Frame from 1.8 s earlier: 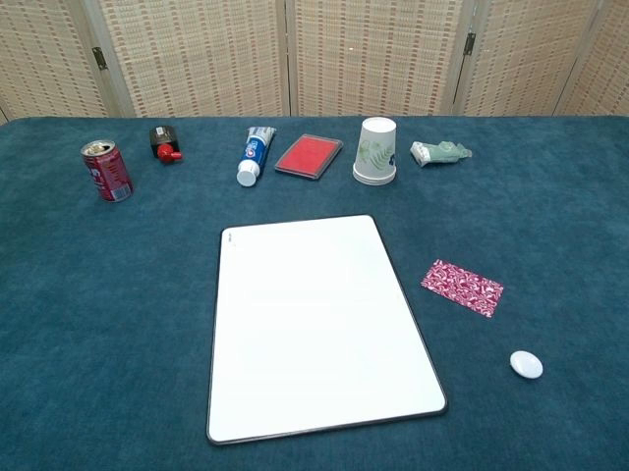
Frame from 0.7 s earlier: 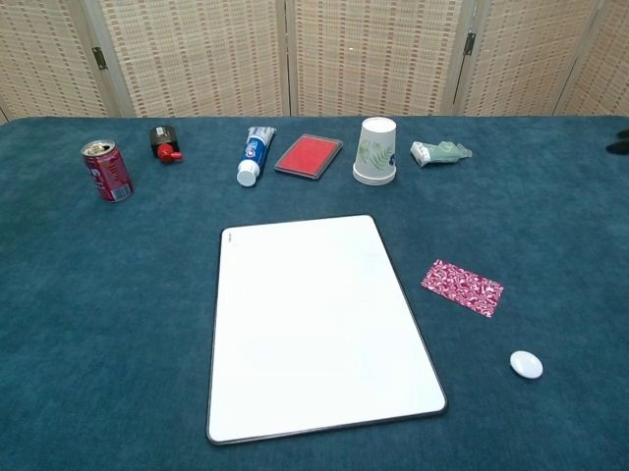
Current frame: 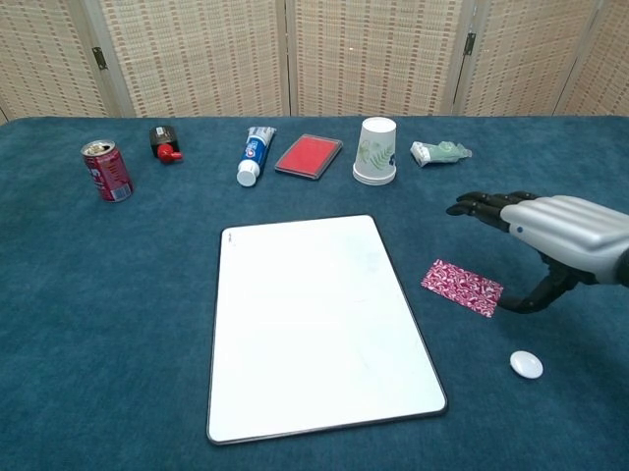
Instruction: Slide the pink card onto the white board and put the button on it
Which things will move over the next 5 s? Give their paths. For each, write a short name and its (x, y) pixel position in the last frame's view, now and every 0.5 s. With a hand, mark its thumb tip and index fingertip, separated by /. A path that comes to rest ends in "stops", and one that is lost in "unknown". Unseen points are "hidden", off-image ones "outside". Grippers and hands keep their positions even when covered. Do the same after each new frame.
pink patterned card: (463, 287) (463, 286) (465, 283) (473, 278) stops
five-fingered robot hand: (500, 302)/(450, 211) (478, 312)/(430, 225) (477, 310)/(432, 226) (504, 298)/(460, 214) (520, 296)/(481, 224) (527, 299)/(493, 239) (511, 301)/(482, 251) (506, 302)/(481, 260) stops

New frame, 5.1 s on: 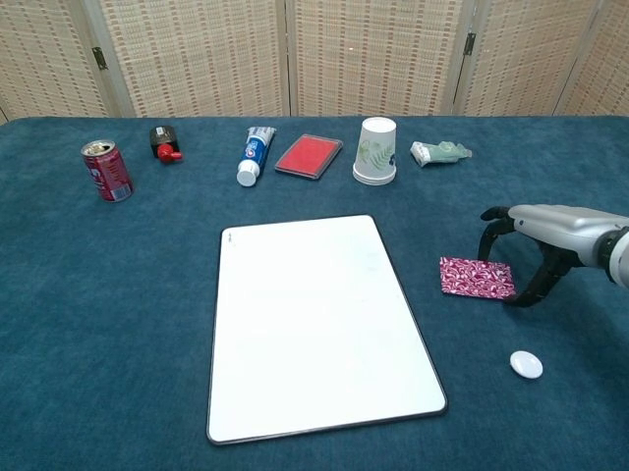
pink patterned card: (478, 278) (453, 266) (378, 272) (350, 283) (351, 288) stops
white round button: (526, 364) (526, 364) (526, 364) (526, 364) (526, 364) (526, 364) (526, 364) (526, 364) (523, 359) (500, 340) (418, 302)
five-fingered robot hand: (506, 301)/(482, 260) (485, 288)/(458, 247) (409, 292)/(382, 251) (414, 295)/(373, 227) (523, 328)/(470, 267) (575, 376)/(522, 325) (563, 390)/(514, 341) (545, 388)/(505, 347) (535, 375)/(506, 348) (510, 355)/(486, 329) (427, 314)/(407, 293)

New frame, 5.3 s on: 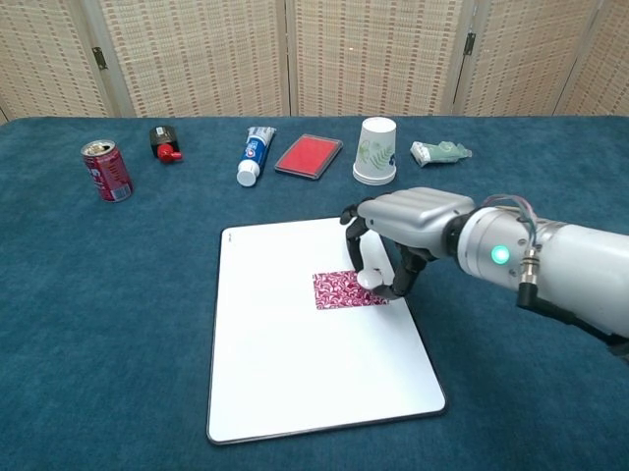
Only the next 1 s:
white round button: (370, 279) (352, 283) (350, 284)
five-fingered robot hand: (376, 289)/(360, 271) (391, 272)/(350, 208) (583, 199)/(555, 105)

